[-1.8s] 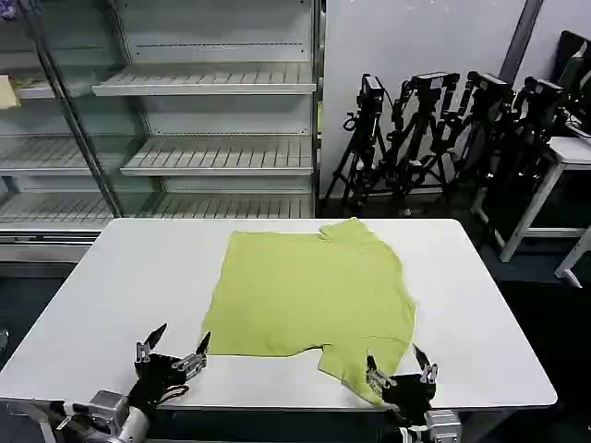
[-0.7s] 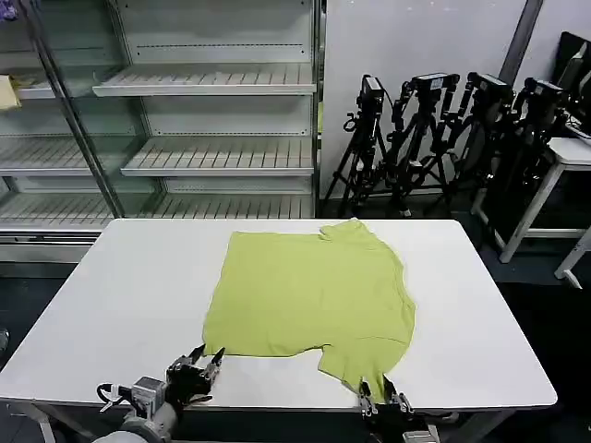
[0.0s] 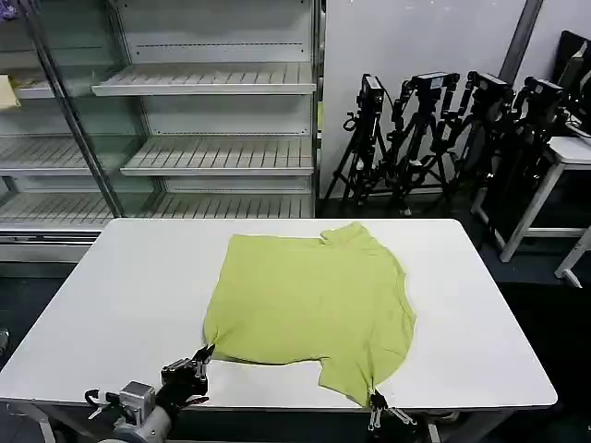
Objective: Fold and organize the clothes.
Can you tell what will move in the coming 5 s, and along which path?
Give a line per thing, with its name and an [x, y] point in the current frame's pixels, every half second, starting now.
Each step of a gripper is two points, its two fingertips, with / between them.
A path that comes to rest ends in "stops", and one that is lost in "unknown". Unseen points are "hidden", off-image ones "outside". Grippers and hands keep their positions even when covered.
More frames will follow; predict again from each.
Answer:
lime green T-shirt: [314, 305] [312, 308] [312, 294] [312, 288] [312, 287] [312, 287] [312, 287] [312, 287] [315, 290] [319, 295] [321, 307]
robot's left gripper: [212, 347]/[213, 347] [207, 342]/[209, 343] [209, 324]/[210, 324] [213, 304]/[215, 304] [209, 293]/[239, 299] [205, 295]/[236, 300] [203, 308]/[234, 312] [221, 315]/[223, 315] [222, 317]/[224, 317] [226, 329]/[227, 329] [217, 349]/[231, 351]
robot's right gripper: [373, 378]/[373, 378] [388, 338]/[388, 338] [386, 307]/[386, 307] [377, 283]/[377, 283] [355, 285]/[388, 281] [354, 287]/[387, 282] [372, 305]/[405, 302] [397, 320]/[397, 320] [396, 323]/[396, 323] [401, 331]/[401, 331] [390, 353]/[426, 350]

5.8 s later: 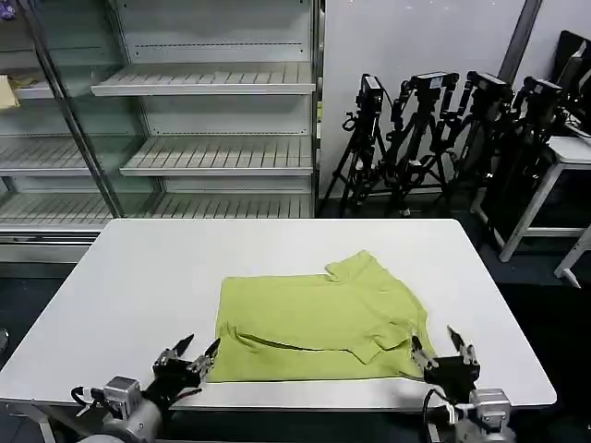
lime green T-shirt: [324, 325] [324, 325] [324, 325] [324, 325] [324, 325] [324, 324] [322, 323] [322, 328] [323, 339] stops
robot's left gripper: [189, 335]/[223, 340] [197, 303]/[228, 306] [211, 282]/[240, 286] [231, 277]/[232, 277] [235, 283]/[236, 283] [240, 284]/[241, 284] [234, 277]/[235, 277] [234, 288]/[234, 288] [238, 310]/[239, 310] [221, 319]/[251, 328] [218, 315]/[249, 323]
robot's right gripper: [410, 312]/[449, 308] [385, 271]/[418, 269] [359, 255]/[387, 253] [364, 252]/[364, 252] [363, 254]/[363, 254] [364, 244]/[364, 244] [376, 238]/[376, 238] [391, 265]/[391, 265] [401, 293]/[401, 293] [392, 314]/[424, 312] [395, 317]/[428, 315]

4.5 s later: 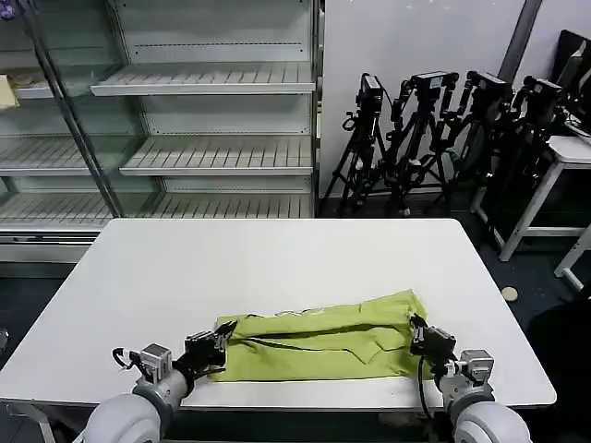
lime green T-shirt: [324, 343] [324, 343] [324, 343] [324, 343] [324, 343] [301, 339] [279, 336] [248, 330] [256, 329] [281, 328] [283, 328]
robot's left gripper: [221, 319]/[251, 328] [218, 315]/[249, 323] [217, 317]/[248, 320] [226, 326]/[257, 326] [240, 333]/[240, 333] [244, 333]/[244, 333] [221, 327]/[221, 327] [154, 304]/[155, 304] [202, 294]/[202, 294] [273, 291]/[273, 290] [297, 295]/[301, 293]
robot's right gripper: [392, 314]/[424, 312] [395, 317]/[428, 315] [394, 322]/[427, 320] [398, 322]/[431, 320] [400, 320]/[434, 319] [400, 318]/[435, 316] [402, 313]/[437, 312] [403, 312]/[438, 311] [409, 318]/[444, 318] stops

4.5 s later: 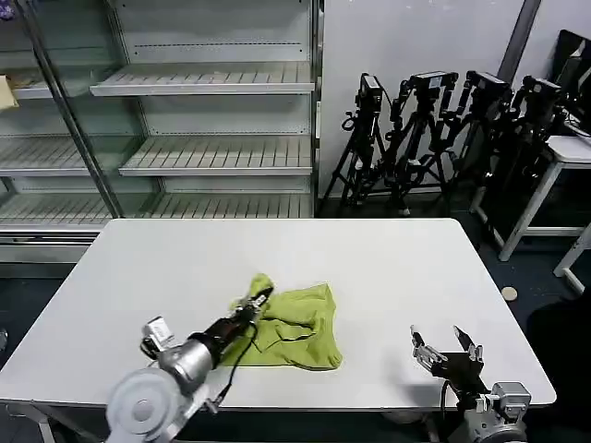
lime green T-shirt: [281, 328] [283, 328] [286, 329] [287, 330] [287, 330] [288, 329] [292, 329] [290, 328] [255, 321] [150, 303] [132, 281]
robot's left gripper: [269, 290]/[269, 290] [298, 294]/[299, 294] [287, 295]/[310, 285] [260, 286]/[281, 274] [234, 309]/[256, 299] [244, 320]/[258, 314] [257, 317]/[258, 317] [259, 313]/[260, 313] [228, 308]/[228, 307] [121, 286]/[122, 286] [115, 247]/[116, 247]
robot's right gripper: [412, 322]/[448, 322] [412, 321]/[448, 320] [405, 318]/[441, 317] [398, 315]/[433, 314] [396, 318]/[431, 317] [399, 318]/[435, 317] stops

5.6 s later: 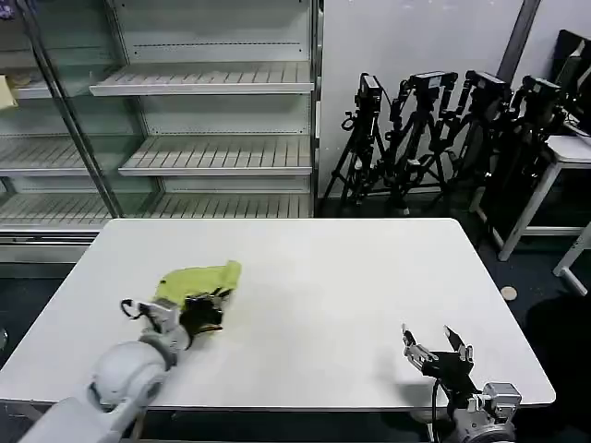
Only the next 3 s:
lime green T-shirt: [195, 294] [238, 296] [279, 294] stops
robot's left gripper: [226, 287]/[227, 288] [275, 287]/[293, 294] [308, 270]/[337, 277] [261, 261]/[290, 263] [176, 268]/[211, 270] [158, 279]/[196, 282] [159, 287]/[198, 290]
robot's right gripper: [403, 321]/[439, 322] [403, 319]/[438, 319] [405, 314]/[441, 315] [402, 304]/[440, 302] [394, 298]/[432, 294] stops

